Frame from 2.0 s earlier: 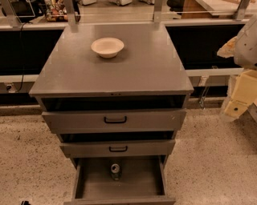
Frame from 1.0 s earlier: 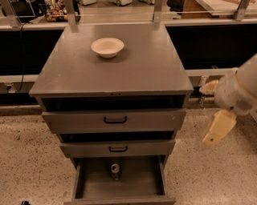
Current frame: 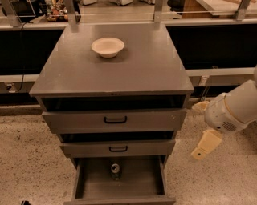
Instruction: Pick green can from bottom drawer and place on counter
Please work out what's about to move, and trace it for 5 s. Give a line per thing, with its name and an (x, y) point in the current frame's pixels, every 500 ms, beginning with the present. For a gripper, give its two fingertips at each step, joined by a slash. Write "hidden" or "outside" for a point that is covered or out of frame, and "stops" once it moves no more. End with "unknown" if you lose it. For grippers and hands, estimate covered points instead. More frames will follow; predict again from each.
robot gripper with yellow fingers: (193, 107)/(193, 157) (174, 129)/(172, 177) (167, 135)/(155, 181) (163, 142)/(151, 187) (158, 151)/(147, 197) (154, 155)/(143, 201) (151, 154)/(139, 197) (145, 160)/(133, 200) (143, 163)/(131, 203) (139, 164)/(127, 200) (135, 165)/(122, 197)

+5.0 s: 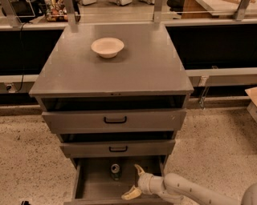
green can: (116, 172) (116, 172) (116, 172) (116, 172) (116, 172) (117, 172) (118, 173) (124, 172) (123, 171) (131, 172) (137, 173)
robot gripper with yellow fingers: (135, 165)/(122, 197) (132, 163)/(118, 193) (130, 161)/(114, 188) (125, 158)/(111, 184) (121, 159)/(108, 180) (120, 162)/(111, 178) (118, 164)/(113, 176) (121, 163)/(119, 177) (120, 164)/(118, 177) (126, 165)/(127, 180) (129, 165)/(133, 184)

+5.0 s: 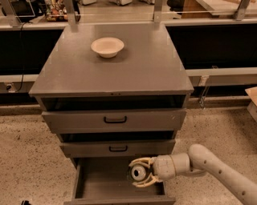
green can: (137, 173) (136, 162) (134, 144) (135, 108) (145, 76) (147, 73) (144, 78) (143, 72) (143, 66) (143, 62) (144, 65)
robot gripper with yellow fingers: (129, 165)/(133, 184) (128, 152)/(131, 173) (124, 133)/(127, 156) (125, 93)/(126, 117) (138, 58)/(136, 76) (140, 56)/(137, 74) (138, 61)/(134, 78) (137, 56)/(133, 70) (137, 51)/(133, 62) (138, 48)/(133, 56) (139, 51)/(133, 59)

